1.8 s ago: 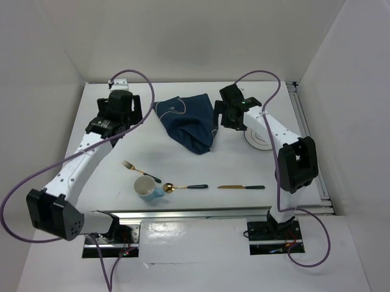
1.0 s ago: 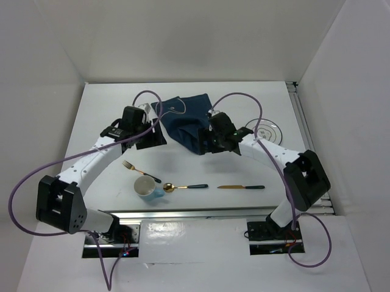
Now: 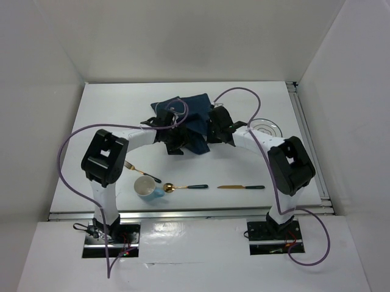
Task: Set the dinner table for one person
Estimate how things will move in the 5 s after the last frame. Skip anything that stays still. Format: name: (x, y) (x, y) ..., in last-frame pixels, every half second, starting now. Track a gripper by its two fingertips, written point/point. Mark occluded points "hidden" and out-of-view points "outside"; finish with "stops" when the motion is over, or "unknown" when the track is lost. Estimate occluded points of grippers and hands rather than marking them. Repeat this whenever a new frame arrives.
dark blue cloth placemat: (188, 120) (190, 109) (179, 101) (182, 124) (185, 147) (185, 146) (185, 145) (184, 140) (185, 138) (188, 141) (190, 144)
robot's left gripper: (183, 153)/(194, 148) (190, 135)/(190, 135) (147, 87)/(147, 87) (139, 91)/(139, 91) (134, 100)/(148, 92) (144, 128)/(144, 128) (144, 141)/(144, 141) (144, 146)/(144, 146) (144, 149)/(144, 149) (146, 152)/(146, 152) (147, 155)/(147, 155)
robot's right gripper: (209, 139)/(209, 139) (212, 122)/(212, 122) (213, 93)/(213, 93) (220, 99)/(220, 99) (222, 99)/(238, 100) (220, 138)/(220, 138) (225, 159)/(225, 159) (222, 148)/(222, 148) (224, 143)/(224, 143) (230, 149)/(230, 149) (233, 152)/(233, 152)

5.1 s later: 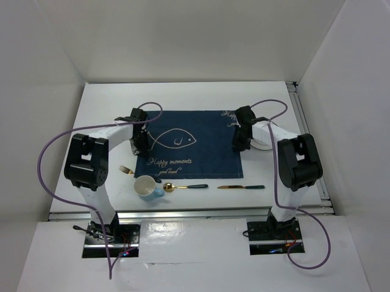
white patterned plate: (263, 134) (263, 134) (263, 134) (263, 133) (263, 130) (232, 119) (195, 139) (190, 144) stops
robot's left gripper: (146, 157)/(146, 157) (141, 150)/(146, 149) (137, 136)/(145, 134) (136, 133)/(145, 131) (136, 134)/(145, 131) (135, 132)/(145, 130) (127, 130)/(139, 127) (125, 131)/(138, 128) (112, 122)/(126, 116) (101, 130)/(113, 122) (102, 131)/(115, 124)
robot's right gripper: (235, 150)/(235, 150) (272, 134)/(282, 146) (264, 142)/(271, 156) (266, 141)/(268, 148) (270, 142)/(270, 142) (247, 129)/(247, 129) (206, 144)/(206, 144) (200, 138)/(213, 146) (157, 155)/(174, 149) (147, 179)/(159, 170) (149, 179)/(149, 179)

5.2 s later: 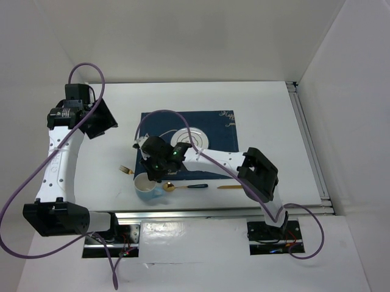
light blue mug: (147, 186) (174, 138) (199, 122) (213, 118) (222, 116) stops
gold fork with dark handle: (140, 175) (140, 175) (140, 175) (140, 175) (140, 175) hidden hidden hidden (132, 175) (132, 164) (150, 146)
robot's left gripper: (103, 132)/(116, 125) (104, 132)/(117, 124) (122, 156)/(134, 150) (130, 171)/(142, 165) (137, 180)/(148, 174) (150, 184)/(160, 180) (151, 185)/(161, 180) (138, 190)/(147, 184) (137, 189)/(141, 186) (131, 172)/(134, 170) (149, 156)/(152, 156)
robot's right gripper: (150, 179)/(150, 178) (182, 133)/(183, 132) (228, 104)/(229, 104) (230, 113)/(231, 113) (220, 109)/(237, 113) (225, 100)/(243, 105) (227, 106)/(245, 110) (227, 108)/(245, 112) (227, 108)/(245, 113) (228, 107)/(246, 112) (209, 145)/(227, 141)

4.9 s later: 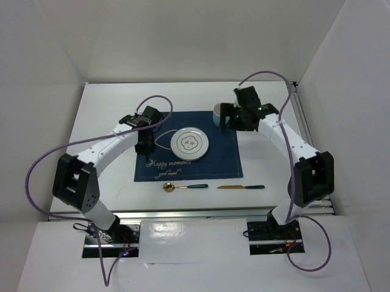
gold fork with dark handle: (146, 143) (155, 150) stops
gold spoon with dark handle: (185, 187) (185, 187) (185, 187) (185, 186) (192, 175) (204, 158) (213, 151) (219, 149) stops
robot's left gripper: (145, 154)/(148, 153) (154, 161)/(157, 161) (148, 161)/(160, 162) (137, 137)/(150, 134) (128, 136)/(140, 132) (125, 132)/(137, 128) stops
robot's right gripper: (219, 129)/(238, 129) (201, 178)/(214, 167) (193, 188)/(202, 176) (192, 192)/(197, 184) (194, 194)/(194, 193) (206, 171)/(208, 170) (221, 150)/(224, 151) (215, 155)/(224, 157) (221, 150)/(237, 153) (232, 169)/(246, 178) (237, 179)/(247, 189)

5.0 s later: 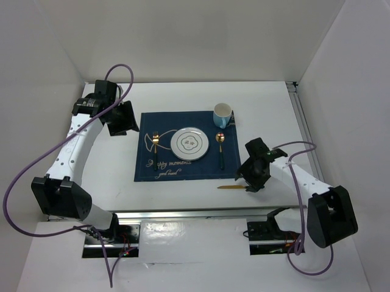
gold knife with dark handle: (241, 187) (242, 185) (250, 173) (251, 164) (251, 159) (251, 158) (251, 158) (250, 153) (255, 144) (255, 150) (255, 157)
robot's left gripper: (126, 133)/(138, 129) (126, 133)/(138, 129) (126, 133)/(138, 129) (127, 132)/(139, 129) (128, 132)/(140, 128) (129, 134)/(140, 130) (129, 135)/(141, 131) (129, 134)/(141, 131) (129, 134)/(141, 130) (131, 135)/(142, 132) (142, 154)/(153, 150)
robot's right gripper: (237, 179)/(247, 189) (250, 185)/(254, 189) (258, 164)/(259, 166) (267, 151)/(268, 154) (262, 137)/(270, 149) (238, 152)/(250, 152) (243, 160)/(254, 152) (248, 155)/(259, 149) (253, 144)/(264, 141) (253, 150)/(263, 148) (258, 157)/(259, 157)

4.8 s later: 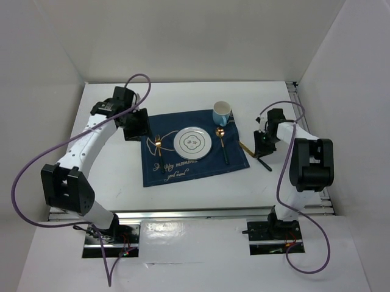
gold fork with dark handle: (160, 154) (160, 154) (160, 154) (157, 147) (155, 142) stops
gold knife with dark handle: (255, 156) (255, 158) (255, 158) (254, 159) (254, 161) (254, 159) (254, 159) (259, 158) (259, 148) (244, 144) (229, 149)
robot's left gripper: (140, 139)/(152, 136) (142, 166)/(149, 163) (143, 166)/(143, 166) (141, 161)/(141, 161) (137, 149)/(137, 149) (134, 156)/(134, 156) (128, 147)/(131, 146) (125, 144)/(131, 141) (124, 141)/(130, 138) (122, 135)/(129, 132) (122, 136)/(128, 133)
robot's right gripper: (255, 156)/(259, 156) (260, 157)/(260, 157) (255, 156)/(264, 157) (250, 159)/(259, 159) (247, 163)/(256, 163) (252, 164)/(253, 164) (253, 158)/(263, 156) (258, 161)/(263, 160) (263, 158)/(264, 158) (245, 141)/(246, 142) (228, 154)/(229, 154)

